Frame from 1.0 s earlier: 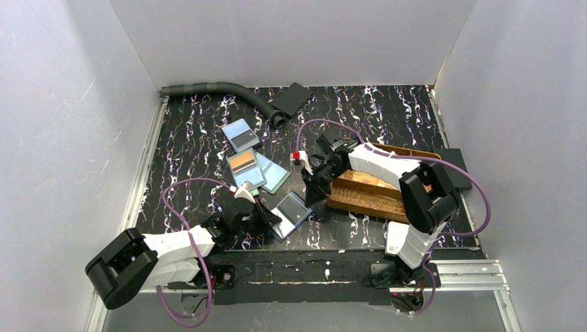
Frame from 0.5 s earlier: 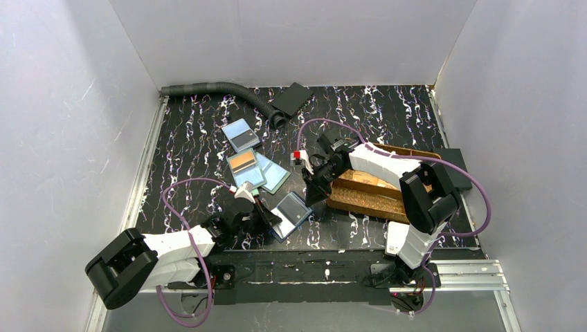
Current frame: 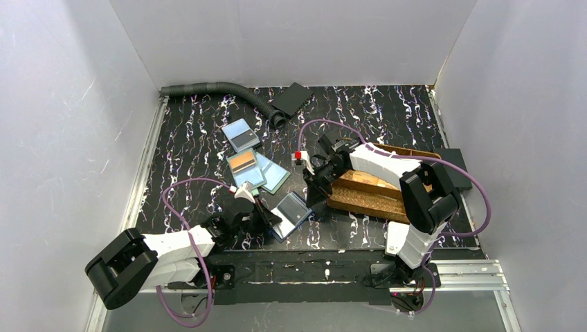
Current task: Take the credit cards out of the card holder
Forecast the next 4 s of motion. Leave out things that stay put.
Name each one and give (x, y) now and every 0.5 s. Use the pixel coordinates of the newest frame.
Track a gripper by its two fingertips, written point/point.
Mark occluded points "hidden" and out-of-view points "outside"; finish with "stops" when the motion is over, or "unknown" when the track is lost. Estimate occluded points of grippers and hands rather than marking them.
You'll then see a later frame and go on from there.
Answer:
robot's right gripper: (306, 206)/(306, 205) (306, 206)/(306, 205) (306, 205)/(306, 204) (307, 204)/(307, 203) (307, 201)/(307, 199) (307, 199)/(307, 197) (301, 201)/(302, 200) (299, 209)/(300, 206) (296, 212)/(297, 209)

